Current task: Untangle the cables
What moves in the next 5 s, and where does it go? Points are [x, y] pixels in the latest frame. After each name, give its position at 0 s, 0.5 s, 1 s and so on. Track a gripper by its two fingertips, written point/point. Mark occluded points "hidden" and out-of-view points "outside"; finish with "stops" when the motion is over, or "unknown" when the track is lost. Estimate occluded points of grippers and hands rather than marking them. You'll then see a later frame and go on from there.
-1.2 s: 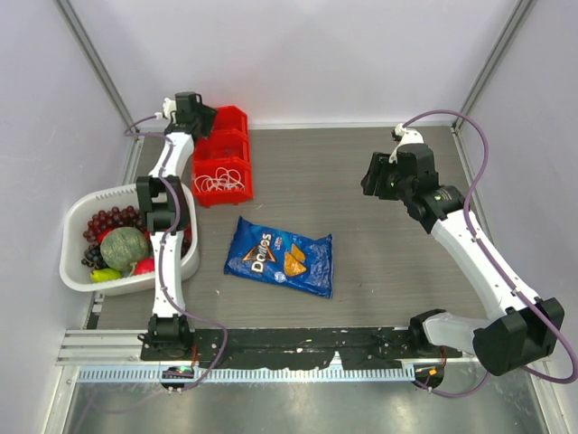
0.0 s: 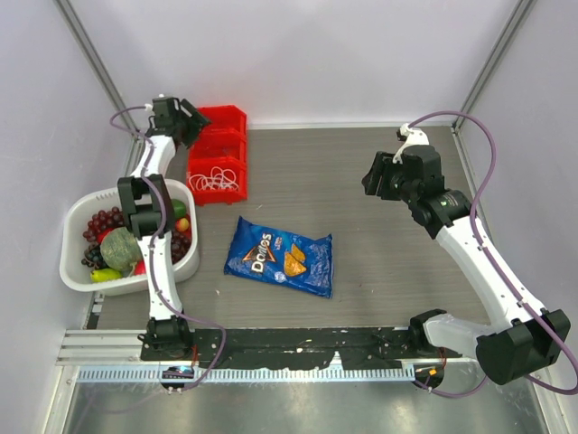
thin red cable: hidden [192, 121] [192, 121] [192, 121] [192, 121] [192, 121] [192, 121] [192, 121] [202, 109] [203, 106] [196, 105]
robot's left gripper: [198, 136]/[210, 121] [200, 106]/[208, 91] [184, 128]/[200, 115] [175, 138]/[190, 132] [171, 146]/[184, 135] [176, 150]/[185, 136] [178, 151]/[185, 140] [186, 145]/[186, 145] [200, 110]/[200, 110] [198, 102]/[198, 102] [186, 105]/[186, 105]
robot's right gripper: [365, 180]/[384, 182] [365, 180]/[384, 182] [365, 180]/[384, 182] [362, 181]/[381, 182] [359, 182]/[376, 184] [359, 182]/[376, 184] [359, 182]/[376, 184] [359, 182]/[376, 184] [358, 183]/[376, 185] stops

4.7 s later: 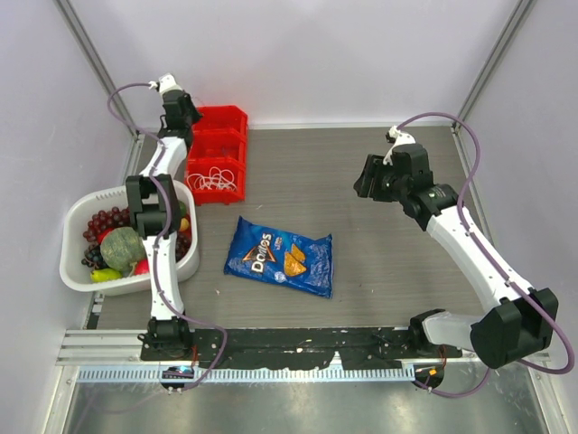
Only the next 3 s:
thin red cable: [201, 108] [193, 103] [207, 105] [215, 111] [216, 116] stops
robot's left gripper: [193, 109]/[193, 109] [181, 97]/[181, 97] [193, 97]/[193, 97] [209, 109]/[209, 109] [200, 119]/[213, 111] [195, 117]/[215, 103] [205, 123]/[221, 104]
robot's right gripper: [356, 186]/[374, 188] [356, 186]/[373, 188] [356, 187]/[373, 189] [356, 187]/[373, 189] [355, 187]/[373, 189] [357, 186]/[374, 188] [375, 185]/[395, 189]

